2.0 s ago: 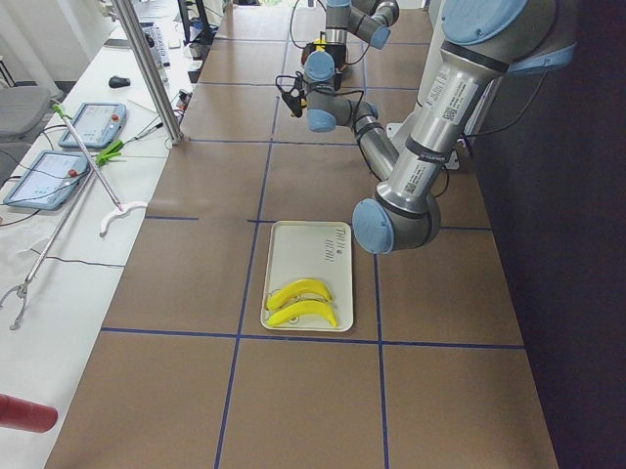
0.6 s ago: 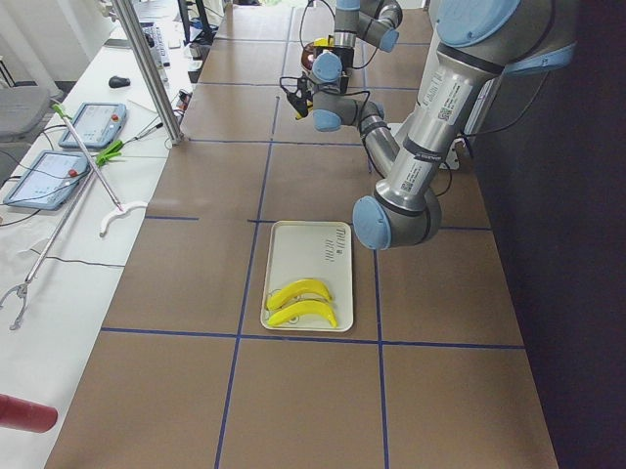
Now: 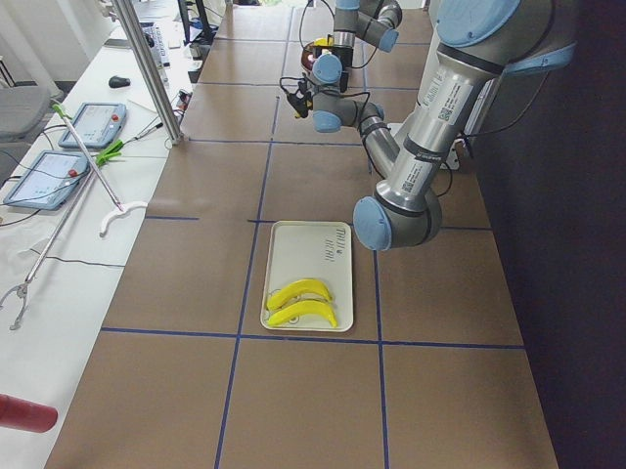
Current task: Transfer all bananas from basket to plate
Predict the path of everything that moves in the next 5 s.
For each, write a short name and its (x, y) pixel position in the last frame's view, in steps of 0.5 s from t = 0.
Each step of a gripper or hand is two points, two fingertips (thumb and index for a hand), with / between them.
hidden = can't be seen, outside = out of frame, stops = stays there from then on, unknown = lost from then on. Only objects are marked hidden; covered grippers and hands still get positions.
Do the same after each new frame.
yellow banana with brown marks: (320, 104) (315, 135) (310, 167) (305, 202) (300, 242) (297, 264) (297, 269) stops
robot's left gripper: (312, 107)/(307, 101) (310, 118)/(305, 112) (304, 161)/(298, 155) (297, 217)/(291, 211) (290, 256)/(284, 249) (285, 276)/(278, 269) (292, 265)/(276, 244) (298, 230)/(284, 208) (299, 226)/(285, 203) stops
robot's right gripper: (338, 103)/(335, 102) (334, 94)/(331, 92) (320, 85)/(320, 79) (318, 75)/(316, 66) (319, 74)/(317, 65) (320, 74)/(317, 65) (320, 70)/(318, 60) (329, 53)/(323, 43) (337, 32)/(327, 24) (338, 36)/(327, 29) (339, 41)/(329, 33)

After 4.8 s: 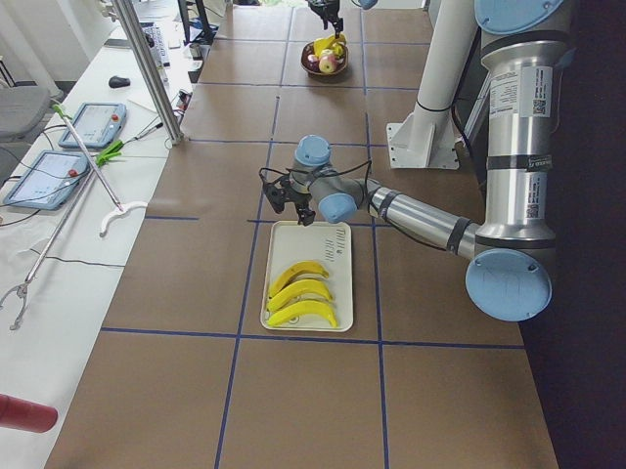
bright yellow banana: (329, 43) (329, 43) (327, 42) (324, 39) (321, 37) (314, 33) (308, 50) (302, 77) (306, 87) (310, 91) (314, 94)
robot's left gripper: (300, 222)/(287, 199) (300, 222)/(287, 199) (301, 222)/(287, 199) (301, 222)/(287, 199) (301, 220)/(288, 197) (302, 210)/(290, 187) (305, 181)/(295, 157) (308, 149)/(297, 126) (310, 120)/(296, 98) (313, 107)/(299, 86) (315, 105)/(301, 84)
robot's right gripper: (337, 39)/(327, 31) (341, 44)/(331, 36) (341, 44)/(334, 40) (339, 43)/(335, 40) (335, 35)/(331, 32) (327, 33)/(323, 31) (320, 53)/(316, 51) (317, 81)/(314, 79) (318, 88)/(316, 87) (326, 95)/(324, 94) (334, 99)/(331, 98)

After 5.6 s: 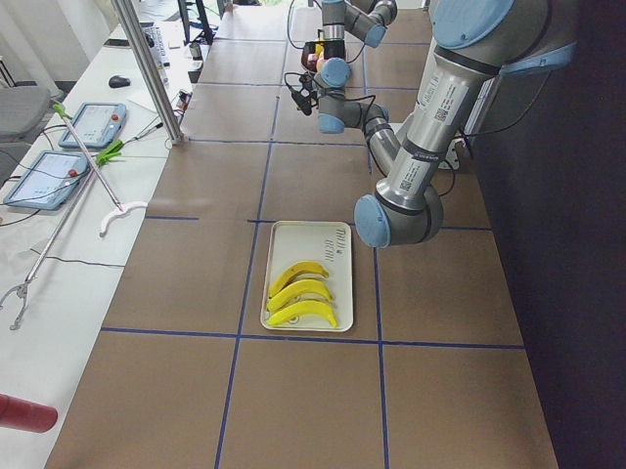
bright yellow banana: (319, 97) (319, 98) (320, 100) (316, 121) (307, 163) (298, 205) (295, 242) (296, 253) stops
hand on the left: outside outside outside outside outside (8, 41)/(5, 46) (12, 48)/(10, 53) (29, 59)/(29, 65) (44, 71)/(46, 79) (26, 90)/(25, 97) (31, 94)/(28, 99)
hand on the right: outside outside outside (56, 4)/(62, 7) outside outside outside outside outside (59, 36)/(66, 32) (57, 33)/(65, 34)
robot's left gripper: (318, 107)/(304, 88) (313, 101)/(305, 91) (311, 99)/(306, 93) (308, 119)/(303, 113) (300, 162)/(294, 156) (288, 214)/(283, 207) (283, 254)/(278, 247) (285, 261)/(280, 254) (290, 264)/(279, 248) (294, 267)/(284, 244) (295, 301)/(295, 272)
robot's right gripper: (336, 98)/(333, 97) (336, 97)/(333, 97) (338, 92)/(332, 91) (335, 80)/(330, 79) (324, 75)/(321, 69) (319, 63)/(313, 54) (322, 45)/(313, 36) (324, 42)/(314, 33) (324, 41)/(314, 33) (323, 38)/(313, 29) (322, 27)/(312, 19)

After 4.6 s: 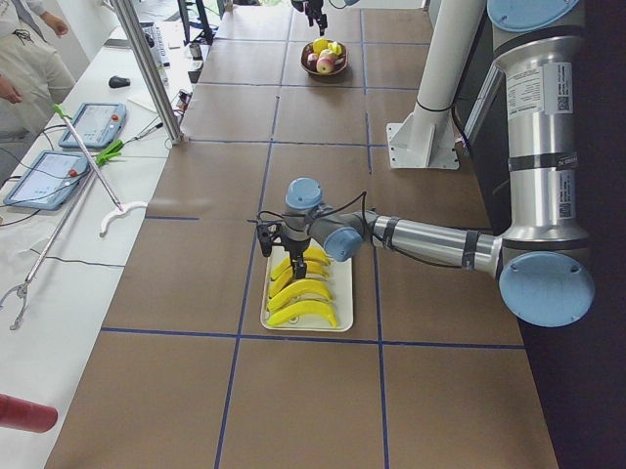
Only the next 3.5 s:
hand on the left: (21, 95)/(20, 102) (34, 93)/(32, 98) (36, 92)/(31, 96) (39, 90)/(35, 96) (47, 89)/(44, 97) (52, 91)/(49, 99) (53, 94)/(49, 102) (55, 97)/(49, 105)
hand on the right: (59, 36)/(66, 32) (56, 32)/(64, 35) (63, 38)/(70, 41) (68, 42)/(74, 45) stops
robot's left gripper: (295, 276)/(288, 251) (294, 311)/(297, 281) (304, 337)/(310, 304) (309, 340)/(314, 306) stops
robot's right gripper: (322, 36)/(313, 27) (321, 24)/(311, 16) (321, 15)/(313, 9) (322, 11)/(318, 3) stops

